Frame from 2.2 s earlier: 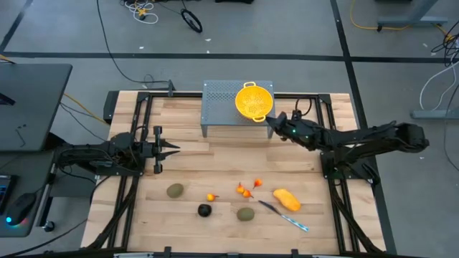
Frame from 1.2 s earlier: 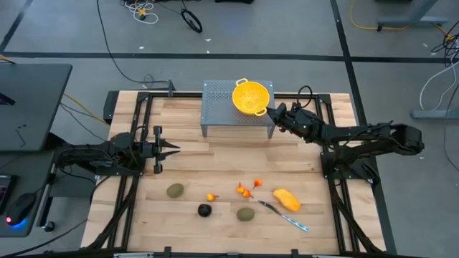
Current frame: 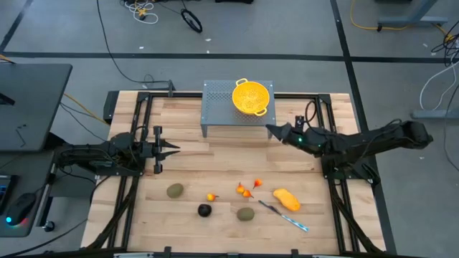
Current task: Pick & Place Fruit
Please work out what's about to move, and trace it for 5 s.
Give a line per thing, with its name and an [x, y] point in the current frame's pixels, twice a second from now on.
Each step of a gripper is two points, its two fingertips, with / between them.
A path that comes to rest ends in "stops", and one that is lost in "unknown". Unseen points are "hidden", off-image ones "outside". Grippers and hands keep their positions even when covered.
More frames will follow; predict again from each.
robot's right gripper: [266, 126]/[266, 126] [264, 136]/[264, 136] [263, 144]/[263, 144] [264, 140]/[264, 140] [256, 154]/[256, 154] [260, 182]/[260, 182] [270, 189]/[269, 187] [270, 188]/[268, 179] [271, 189]/[268, 178] [268, 187]/[265, 176] [262, 193]/[257, 181]

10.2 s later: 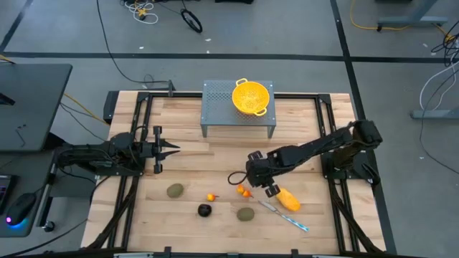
small red-orange fruit: hidden hidden [248, 109] [255, 95] [253, 100] [249, 105] stops
robot's right gripper: [256, 181]/[253, 175] [245, 153]/[244, 146] [245, 105]/[246, 97] [254, 97]/[256, 91] [255, 104]/[257, 97] [254, 105]/[257, 97] [258, 113]/[259, 103] [267, 128]/[269, 116] [260, 150]/[260, 134] [254, 177]/[251, 161] [246, 194]/[244, 179]

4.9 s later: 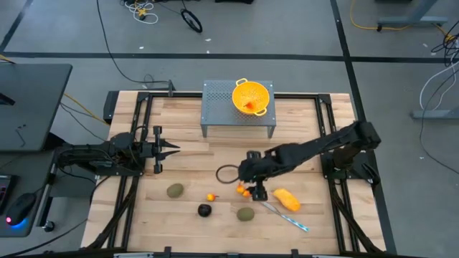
small orange fruit: [247, 193] hidden hidden hidden hidden hidden hidden hidden hidden hidden [242, 168]
robot's right gripper: [247, 191]/[245, 176] [247, 200]/[245, 186] [249, 199]/[248, 185] [244, 201]/[243, 187] [247, 200]/[247, 186] [246, 199]/[245, 188] [247, 200]/[246, 190] [247, 198]/[246, 192] [246, 198]/[245, 192] [241, 194]/[240, 187] [240, 172]/[241, 165]

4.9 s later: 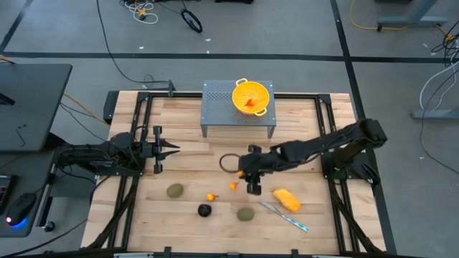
small orange fruit: [241, 174] [245, 144] [249, 124] [254, 103] [255, 96] [255, 98] [251, 105] stops
robot's right gripper: [240, 177]/[241, 170] [243, 147]/[244, 140] [245, 116]/[248, 111] [252, 96]/[256, 93] [253, 97]/[257, 94] [252, 98]/[258, 94] [253, 99]/[259, 94] [251, 111]/[255, 104] [248, 137]/[251, 129] [247, 144]/[251, 131] [247, 147]/[250, 134]

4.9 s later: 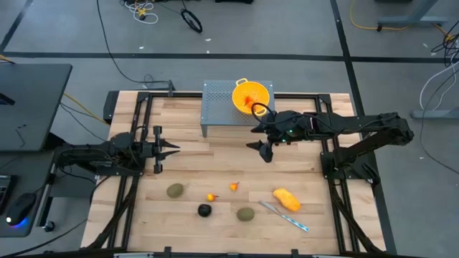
robot's right gripper: [247, 145]/[251, 132] [244, 153]/[248, 139] [245, 154]/[248, 140] [247, 155]/[249, 141] [243, 158]/[246, 145] [242, 167]/[242, 151] [239, 168]/[239, 151] [241, 179]/[238, 163] [235, 189]/[231, 174] [235, 193]/[231, 178] [235, 193]/[231, 179]

